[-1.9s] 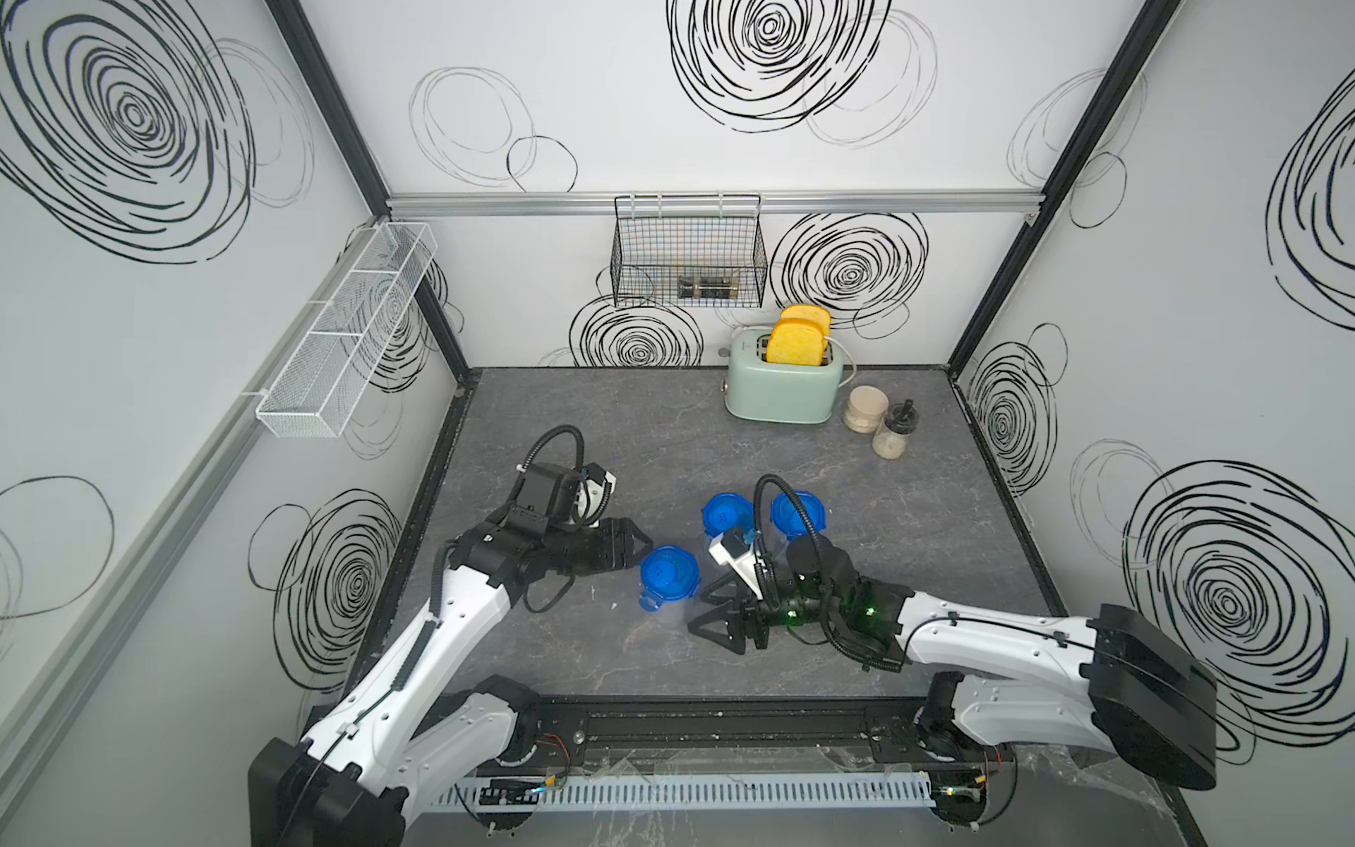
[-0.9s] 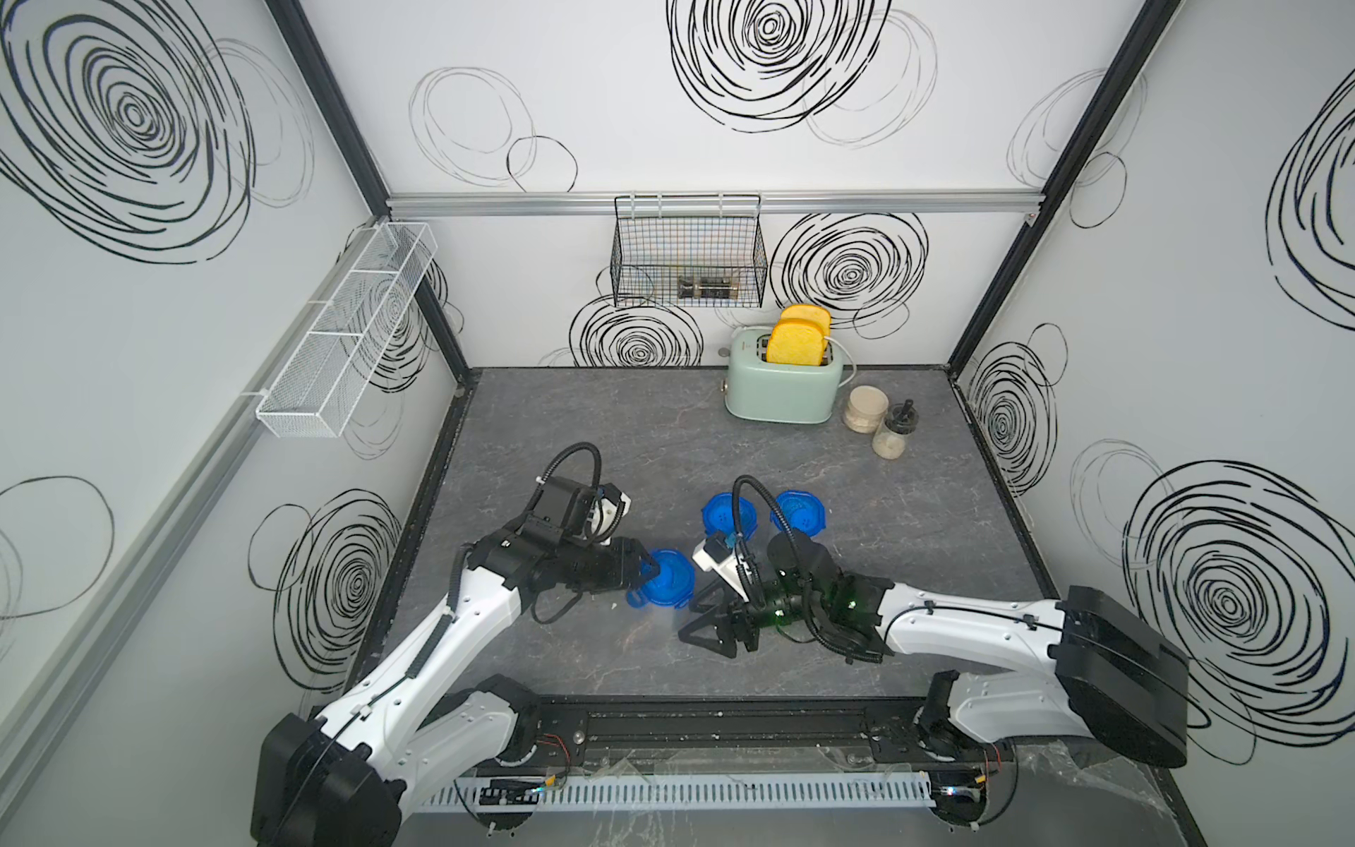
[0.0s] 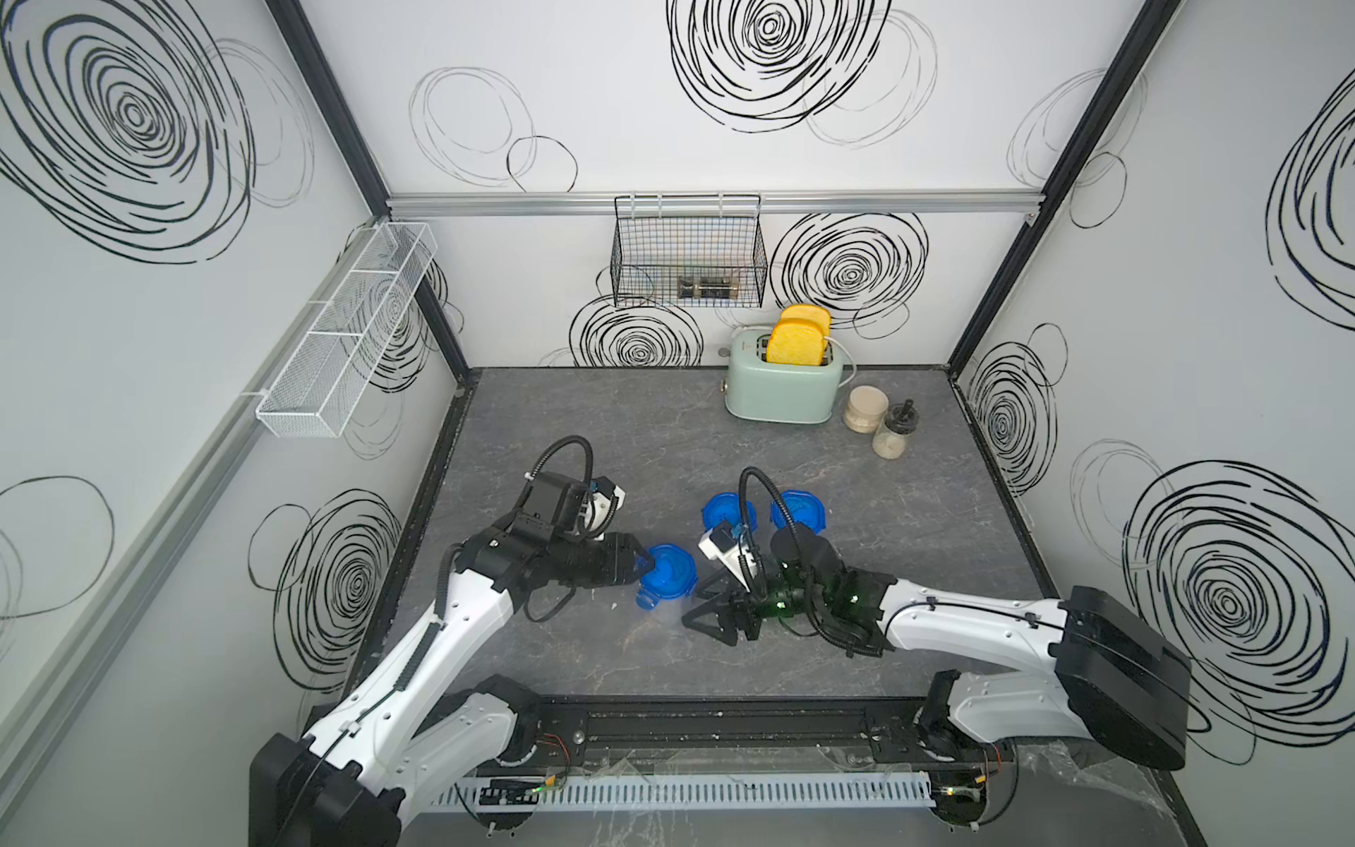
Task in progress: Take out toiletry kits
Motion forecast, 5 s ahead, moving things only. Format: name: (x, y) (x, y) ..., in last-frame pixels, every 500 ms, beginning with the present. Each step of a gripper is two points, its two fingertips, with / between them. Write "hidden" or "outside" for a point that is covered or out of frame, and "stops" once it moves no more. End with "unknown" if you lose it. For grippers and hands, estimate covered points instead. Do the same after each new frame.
robot's left gripper: (632, 567)/(655, 564) (624, 571)/(650, 569) (637, 576)/(662, 574) (640, 571)/(664, 570) (616, 542)/(646, 540) (682, 573)/(697, 572) stops
robot's right gripper: (683, 622)/(695, 594) (684, 618)/(699, 588) (676, 615)/(690, 584) (667, 649)/(677, 613) (684, 655)/(695, 619) (706, 639)/(718, 608) (698, 654)/(707, 623) (679, 641)/(689, 612) (664, 637)/(676, 613) stops

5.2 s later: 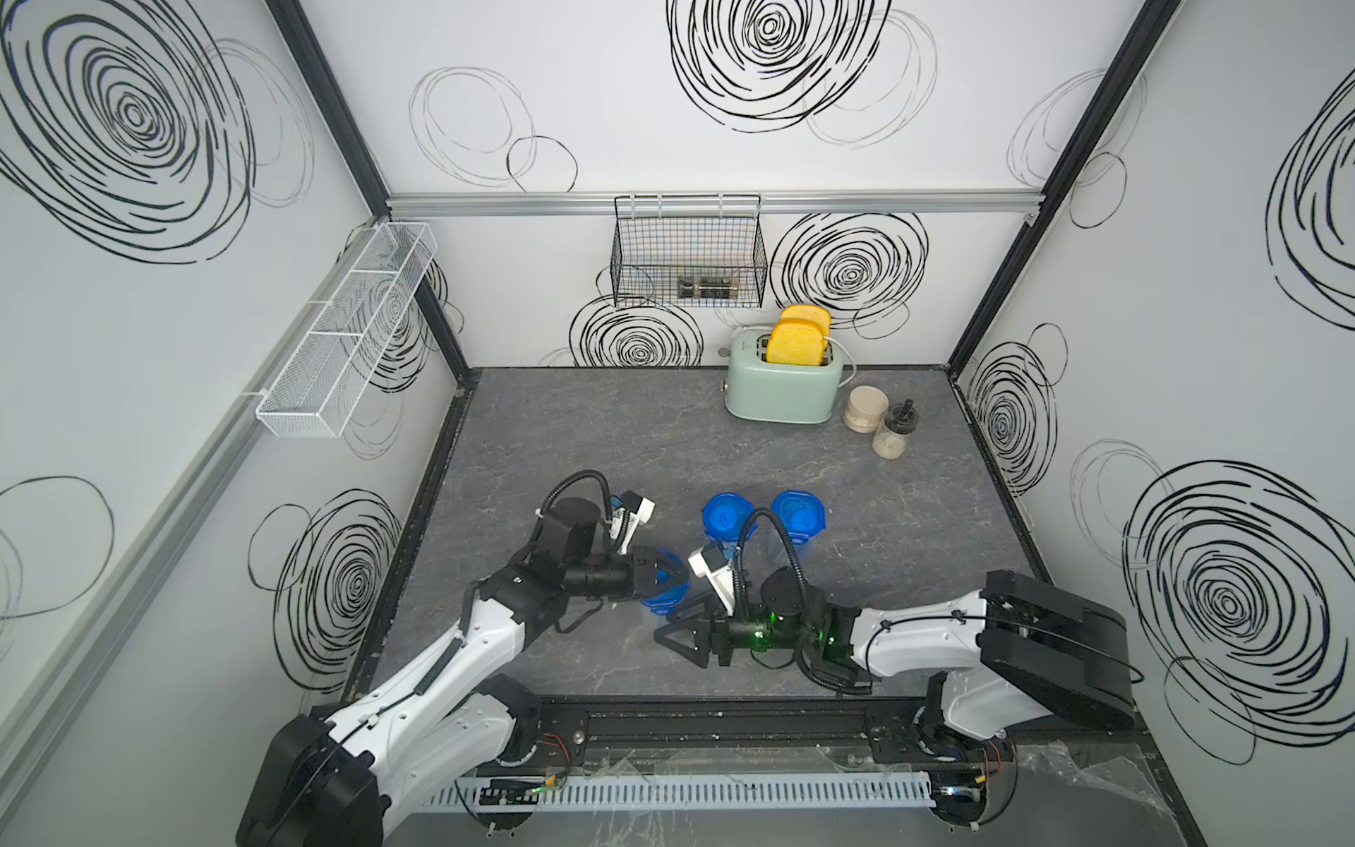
robot's left gripper: (681, 577)/(688, 575) (682, 578)/(688, 576) (684, 578)/(690, 576) (675, 572)/(690, 569) (612, 549)/(646, 538) (624, 581)/(643, 573) (629, 580)/(638, 576) (635, 576)/(637, 575) (644, 575)/(647, 574) (651, 574)/(653, 573) (664, 579)/(666, 579)
robot's right gripper: (655, 633)/(667, 613) (655, 643)/(664, 618) (654, 659)/(656, 627) (672, 657)/(671, 617) (701, 617)/(706, 583) (700, 619)/(707, 587) (699, 619)/(707, 587) (699, 619)/(706, 587) (701, 618)/(708, 586) (705, 614)/(712, 580) (712, 613)/(720, 579)

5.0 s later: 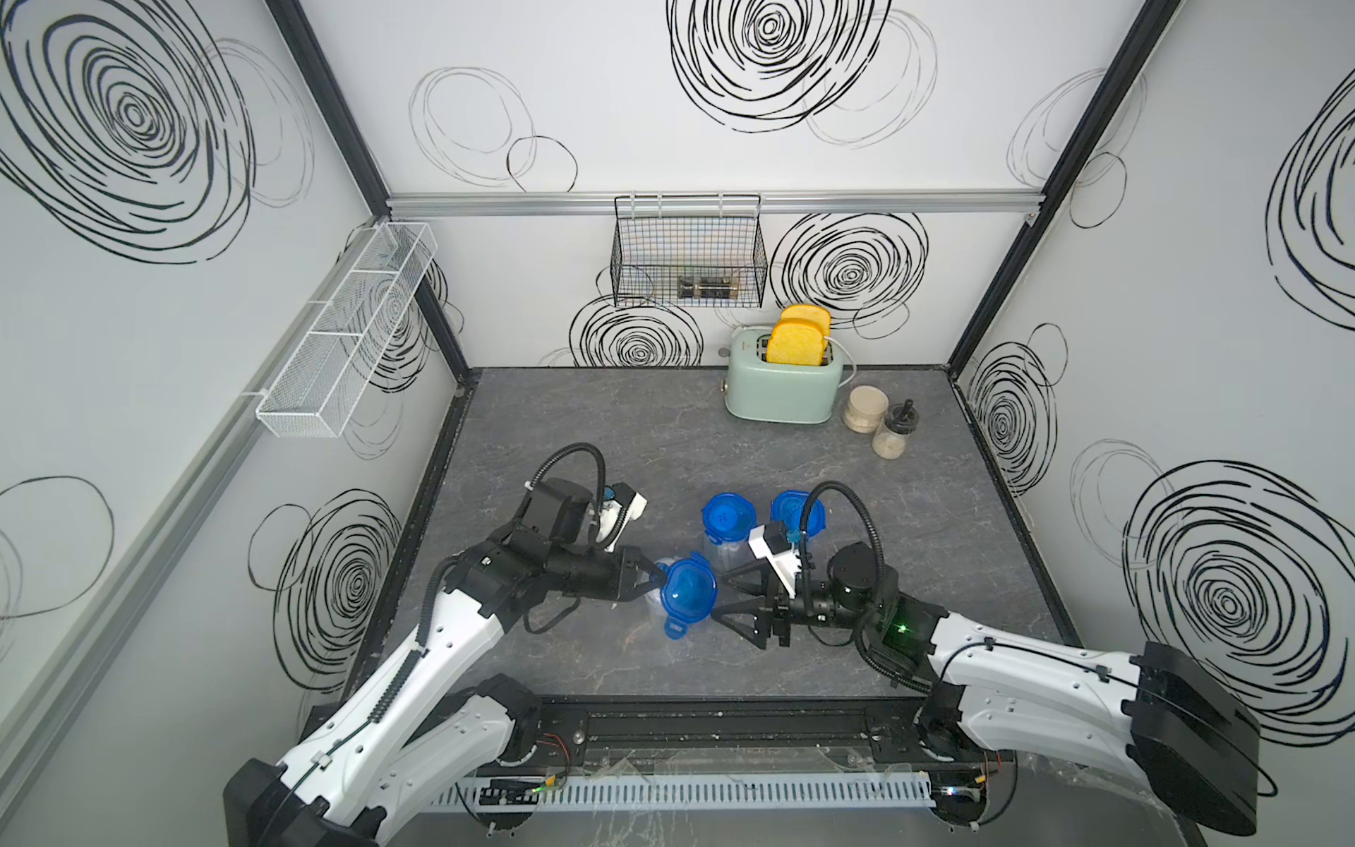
blue clip lid: (688, 591) (638, 575) (603, 587) (592, 624) stops
robot's left gripper: (664, 579)/(666, 579) (638, 559)/(641, 559) (573, 572)/(577, 572) (583, 603)/(587, 604) (589, 616)/(596, 617) (598, 619)/(617, 623) (606, 586)/(632, 588) (579, 528)/(622, 532) (557, 520)/(611, 527) stops
robot's right gripper: (712, 613)/(720, 579) (730, 607)/(739, 572) (734, 603)/(745, 569) (737, 602)/(747, 567) (739, 603)/(749, 566) (739, 603)/(749, 567) (734, 613)/(745, 577) (711, 652)/(735, 602) (675, 637)/(701, 586) (652, 623)/(679, 575) (651, 622)/(677, 575)

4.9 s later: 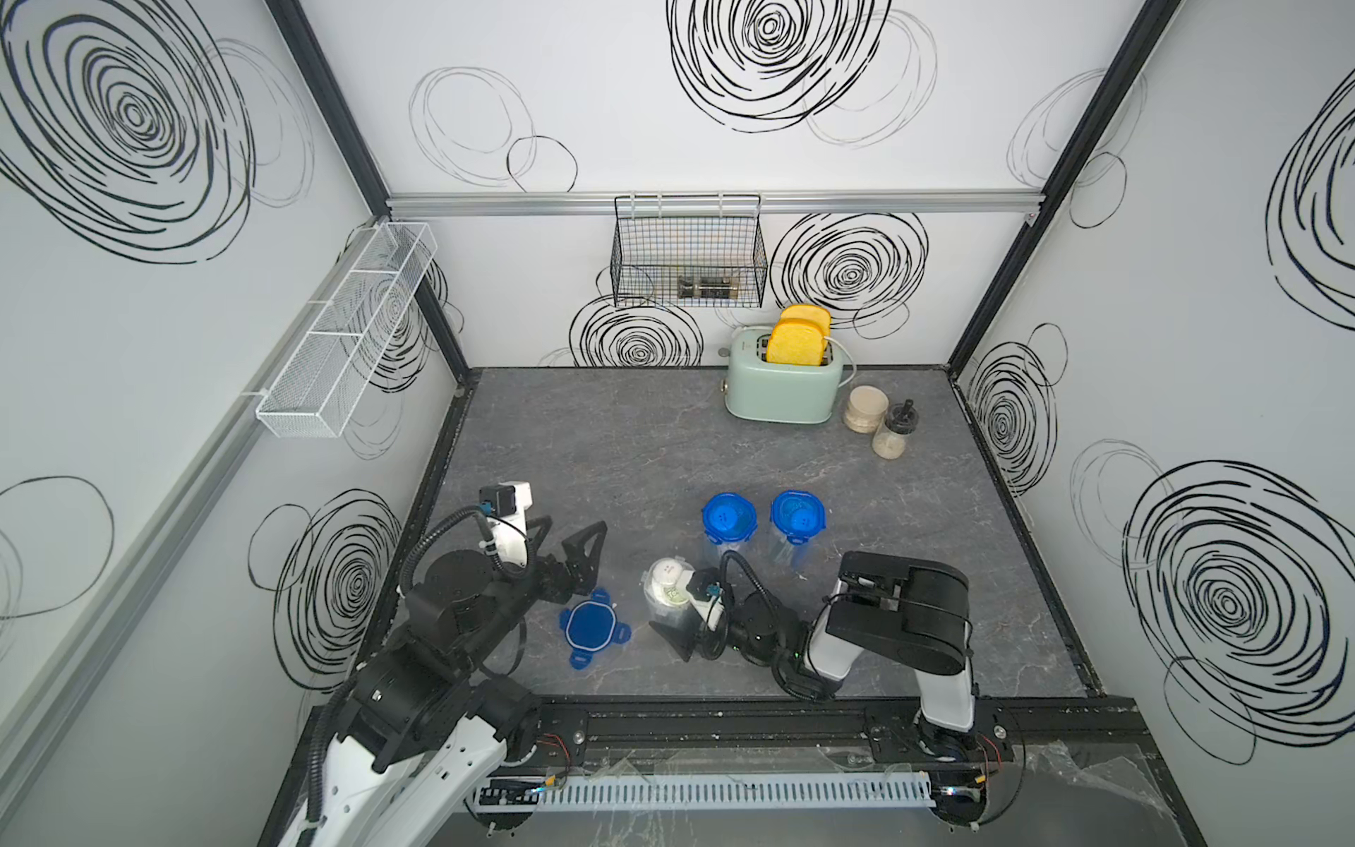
clear plastic container: (671, 591) (671, 593) (639, 582) (618, 567) (614, 558) (609, 554) stops
small round green soap: (673, 589) (673, 589) (639, 569) (616, 536) (610, 524) (600, 511) (590, 507) stops
white round towel tablets: (667, 576) (667, 576) (634, 559) (614, 527) (611, 518) stops
robot's left gripper: (551, 518)/(604, 523) (551, 519)/(605, 524) (550, 519)/(605, 525) (542, 517)/(598, 521) (540, 517)/(596, 520) (547, 517)/(603, 519) (557, 531)/(609, 524) (565, 566)/(607, 549) (581, 575)/(623, 562) (572, 584)/(618, 569) (577, 597)/(625, 583)
robot's right gripper: (651, 622)/(677, 575) (655, 618)/(674, 582) (620, 611)/(639, 575) (600, 582)/(621, 562) (588, 566)/(612, 563) (591, 553)/(615, 563) (588, 552)/(610, 567) stops

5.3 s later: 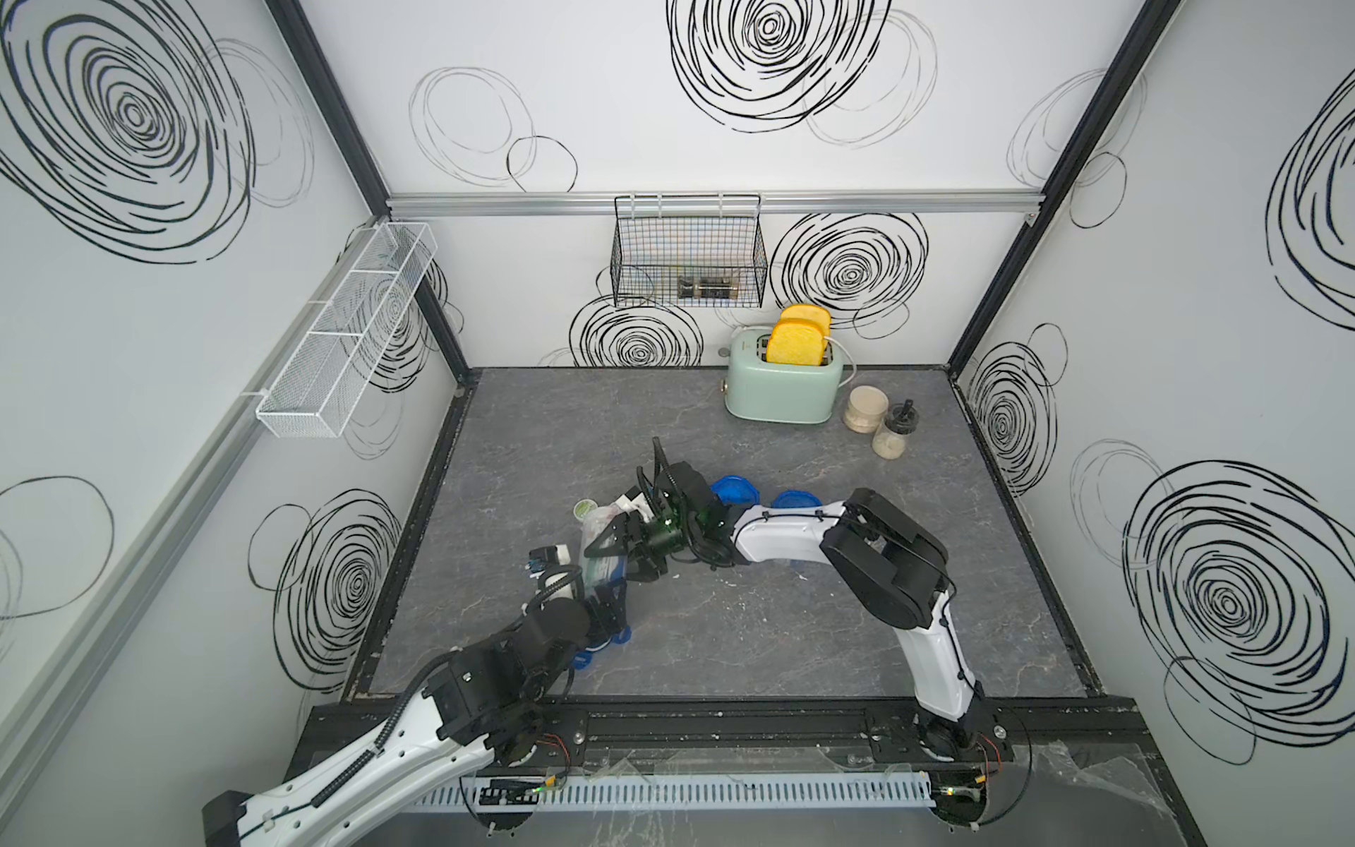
clear plastic container: (603, 553) (602, 551) (600, 549) (594, 539) (589, 527) (591, 527) (593, 528) (597, 531) (594, 530) stops
small white bottle with orange label: hidden hidden hidden hidden hidden hidden (610, 530) (614, 534) (620, 539) (625, 543) (631, 548)
small blue tube: (612, 574) (609, 569) (607, 565) (608, 539) (638, 465) stops
white round towel tablets: (601, 519) (604, 518) (607, 517) (612, 512) (621, 501) (625, 500) stops
robot's left gripper: (584, 592)/(624, 582) (587, 594)/(622, 586) (579, 590)/(614, 578) (570, 587)/(605, 570) (570, 576)/(604, 559) (570, 573)/(606, 557) (569, 577)/(605, 563) (568, 577)/(605, 563) (567, 577)/(604, 564) (563, 572)/(602, 561) (552, 561)/(593, 551)
robot's right gripper: (587, 551)/(605, 571) (586, 551)/(611, 577) (586, 545)/(615, 571) (595, 546)/(628, 565) (597, 542)/(632, 556) (599, 541)/(633, 553) (609, 545)/(642, 556) (618, 548)/(651, 555) (633, 553)/(664, 558) (640, 556)/(672, 559) (645, 558)/(675, 560)

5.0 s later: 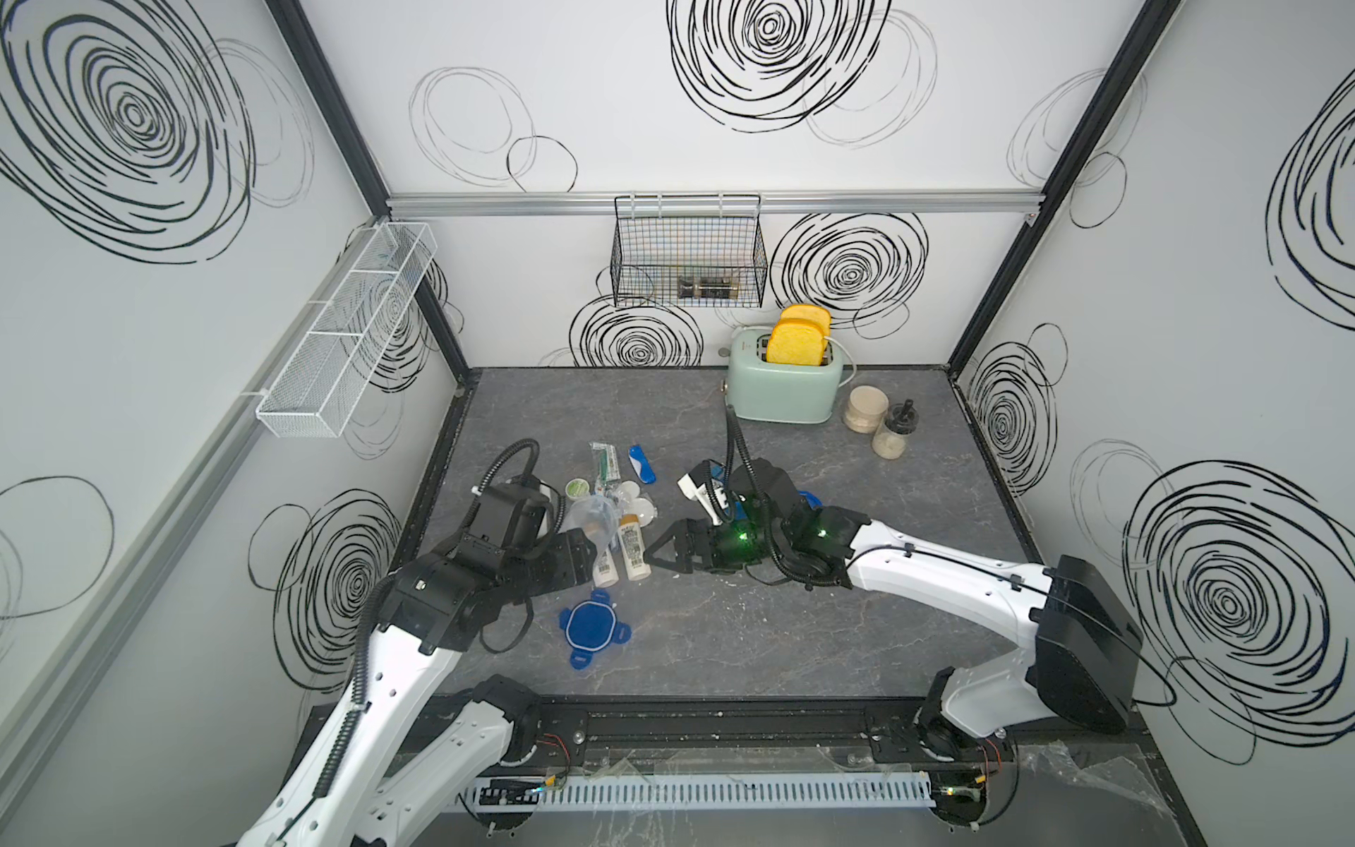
clear plastic container: (586, 527) (564, 521) (541, 515) (524, 512) (533, 526) (546, 544) stops
clear container with blue lid: (733, 512) (733, 512) (733, 512) (733, 512) (733, 512) (733, 512) (734, 512) (734, 513) (730, 521) (717, 542) (716, 548)
robot's left gripper: (552, 561)/(593, 551) (531, 534)/(570, 518) (502, 550)/(534, 526) (517, 554)/(552, 526) (519, 539)/(562, 509) (522, 493)/(572, 482) (530, 503)/(580, 495) stops
robot's right gripper: (645, 558)/(675, 560) (649, 560)/(680, 561) (667, 577)/(695, 574) (681, 560)/(709, 554) (695, 512)/(730, 496) (712, 483)/(757, 461) (707, 488)/(754, 471) (704, 498)/(754, 489) (702, 504)/(750, 494) (684, 536)/(729, 518) (682, 544)/(725, 524)

